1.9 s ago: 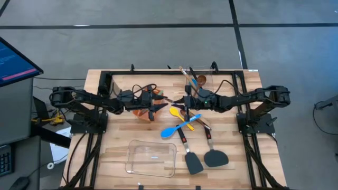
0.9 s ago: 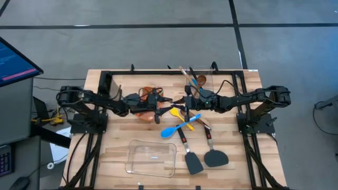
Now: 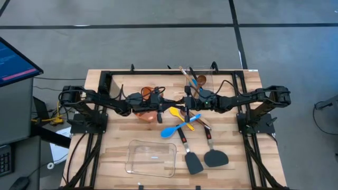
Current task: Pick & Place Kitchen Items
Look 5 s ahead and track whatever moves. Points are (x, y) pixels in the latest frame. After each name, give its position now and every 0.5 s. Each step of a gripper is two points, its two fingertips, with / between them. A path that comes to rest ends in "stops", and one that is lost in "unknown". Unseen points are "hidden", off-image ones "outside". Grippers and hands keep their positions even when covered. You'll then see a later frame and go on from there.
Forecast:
metal knife: (175, 103) (175, 103) (174, 101) (172, 99) (159, 92) (149, 90) (147, 94) (149, 97) (152, 98) stops
robot's left gripper: (176, 103)/(176, 103) (176, 103)/(176, 103) (176, 103)/(176, 103) (175, 98)/(175, 98) (165, 92)/(165, 92) (150, 91)/(150, 91) (150, 100)/(150, 100) (149, 100)/(149, 100) (149, 98)/(151, 100) (150, 91)/(152, 94) (153, 95)/(154, 97)
robot's right gripper: (171, 105)/(171, 104) (171, 105)/(171, 104) (171, 106)/(171, 103) (175, 107)/(176, 100) (181, 108)/(182, 101) stops

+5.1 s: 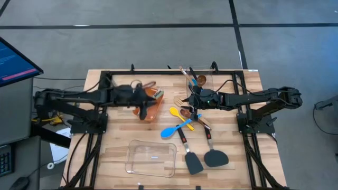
robot's left gripper: (156, 99)/(157, 102) (158, 120)/(158, 120) (156, 112)/(156, 112) (146, 104)/(146, 105) (142, 101)/(142, 101) stops
robot's right gripper: (181, 106)/(182, 101) (181, 106)/(182, 102) (180, 105)/(181, 101) (178, 105)/(179, 101) (179, 111)/(179, 107) (181, 114)/(181, 110) (180, 118)/(180, 114) (184, 120)/(183, 116) (183, 125)/(182, 117) stops

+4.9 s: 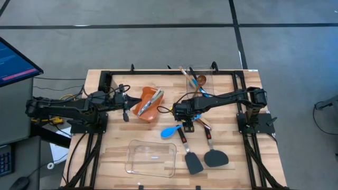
blue spoon: (179, 127) (179, 126) (179, 125) (179, 123) (180, 120) (181, 109) (183, 106) (185, 101) (191, 82) (194, 75) (195, 76)
robot's right gripper: (184, 124)/(183, 117) (183, 128)/(182, 122) (182, 125)/(182, 122) (182, 124)/(182, 123) (182, 121)/(181, 120) (182, 113)/(182, 112) (188, 106)/(188, 105) (188, 103)/(188, 102) (190, 84)/(191, 83) (196, 76)/(197, 76) (194, 80)/(195, 80)

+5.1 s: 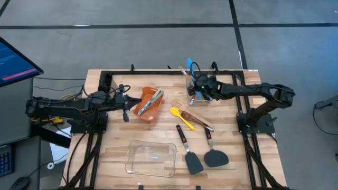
robot's right gripper: (194, 81)/(194, 81) (194, 84)/(196, 83) (195, 86)/(197, 85) (191, 88)/(193, 87) (188, 103)/(189, 101) (187, 109)/(188, 106) (185, 108)/(186, 106) (181, 111)/(182, 109) (181, 124)/(182, 122) (184, 124)/(184, 124) (186, 133)/(186, 133)

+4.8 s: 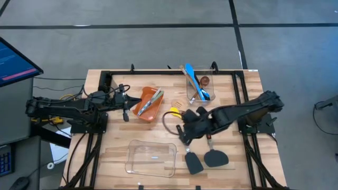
robot's right gripper: (184, 125)/(184, 125) (187, 141)/(187, 141) (187, 140)/(187, 140) (189, 144)/(189, 144) (188, 141)/(189, 140) (186, 145)/(191, 139) (184, 151)/(188, 145) (185, 150)/(188, 145) (186, 147)/(189, 142) stops

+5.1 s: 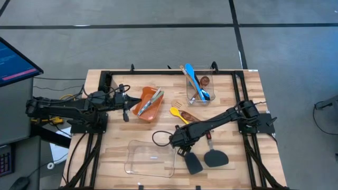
narrow black spatula: (188, 151) (188, 151) (188, 151) (188, 151) (188, 151) (188, 151) (188, 151) (189, 151) (190, 147) (190, 147) (184, 139)
robot's right gripper: (186, 146)/(188, 142) (187, 147)/(189, 143) (177, 150)/(177, 150) (172, 150)/(172, 150) (187, 145)/(187, 145) (188, 143)/(188, 142) (184, 146)/(187, 142) (184, 147)/(188, 142) (186, 144)/(187, 142) (185, 144)/(186, 142) (178, 136)/(179, 134)

